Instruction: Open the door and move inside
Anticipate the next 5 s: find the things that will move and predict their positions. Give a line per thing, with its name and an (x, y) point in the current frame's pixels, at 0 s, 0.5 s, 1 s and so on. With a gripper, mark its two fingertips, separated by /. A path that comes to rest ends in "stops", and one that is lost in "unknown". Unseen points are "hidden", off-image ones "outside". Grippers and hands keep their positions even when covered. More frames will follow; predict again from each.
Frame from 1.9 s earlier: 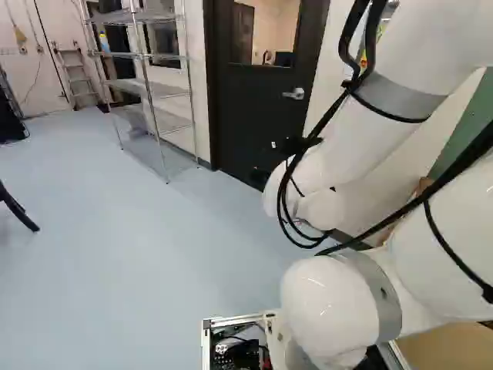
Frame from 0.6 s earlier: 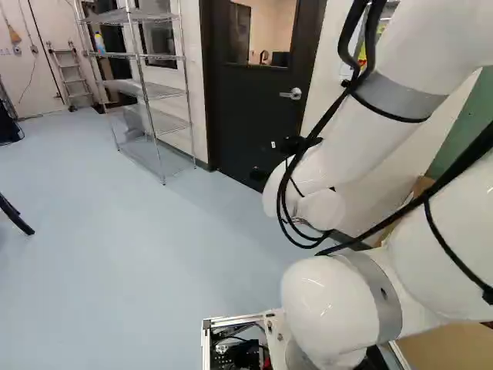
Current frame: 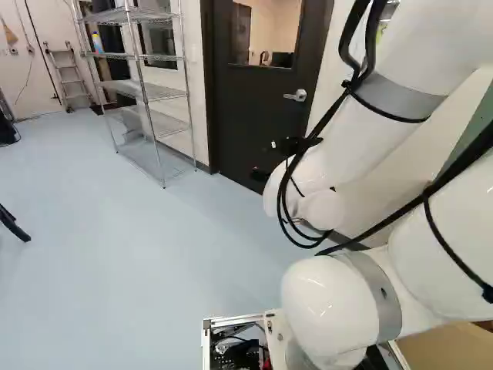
black door with window: (260, 94) (263, 96) (270, 99) (274, 102) (265, 106) (253, 109) (231, 112) (209, 115) (192, 118) stops
robot's right gripper: (255, 168)/(288, 166) (255, 168)/(288, 166) (255, 168)/(288, 166) (255, 168)/(288, 166) (255, 168)/(288, 166) (255, 168)/(288, 166) (255, 168)/(288, 166) (255, 168)/(288, 166) (255, 168)/(288, 166) (255, 165)/(288, 164) (253, 152)/(286, 151)

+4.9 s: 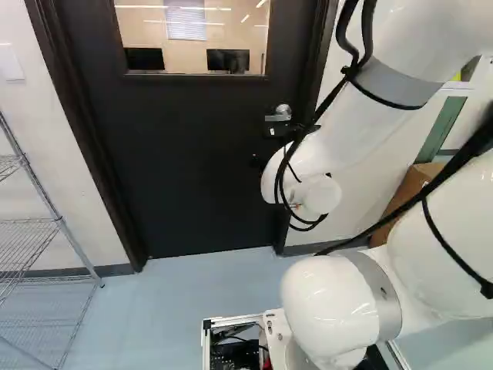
robot's right gripper: (254, 155)/(287, 153) (252, 141)/(284, 140) (248, 129)/(280, 128) (246, 119)/(277, 118) (243, 108)/(275, 107) (241, 99)/(273, 99) (240, 98)/(271, 98) (240, 107)/(270, 106) (239, 117)/(269, 116) (239, 125)/(269, 124) (239, 134)/(268, 132)

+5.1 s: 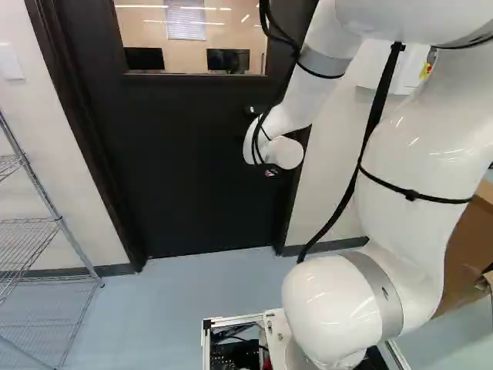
robot's right gripper: (239, 135)/(268, 134) (241, 138)/(270, 137) (244, 132)/(274, 131) (244, 123)/(275, 123) (245, 114)/(276, 114) (245, 105)/(277, 105) (247, 100)/(279, 100) (249, 100)/(280, 100) (249, 108)/(280, 108) (250, 117)/(280, 117) (249, 125)/(279, 125)

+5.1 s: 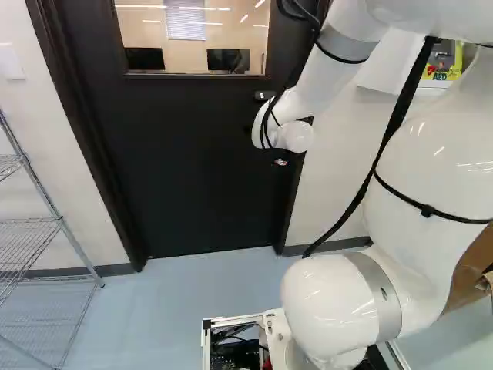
black door with window: (194, 119) (193, 118) (193, 118) (193, 118) (192, 117) (190, 116) (188, 116) (185, 114) (182, 113) (179, 112) (175, 112)
robot's right gripper: (249, 127)/(278, 126) (249, 133)/(278, 133) (252, 132)/(280, 134) (254, 132)/(282, 137) (254, 131)/(280, 137) (253, 129)/(278, 134) (249, 126)/(273, 131) (237, 125)/(261, 128) (223, 125)/(247, 125) (216, 124)/(239, 122) (212, 122)/(235, 121)

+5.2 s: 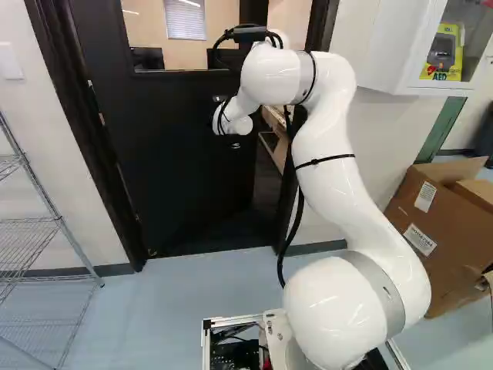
robot's right gripper: (212, 123)/(235, 121) (212, 126)/(236, 124) (212, 129)/(236, 127) (212, 133)/(238, 130) (213, 133)/(240, 131) (215, 135)/(243, 132) (220, 139)/(249, 136) (226, 144)/(257, 141) stops

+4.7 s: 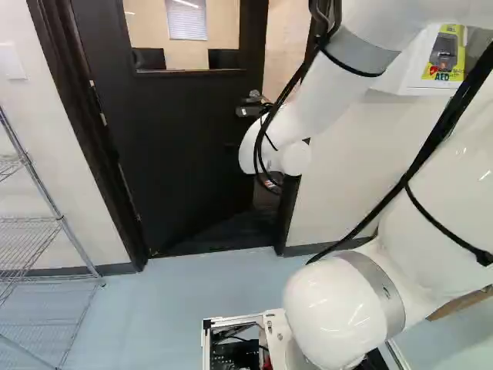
black door with window: (175, 111) (174, 113) (174, 116) (177, 119) (181, 122) (186, 126) (190, 129) stops

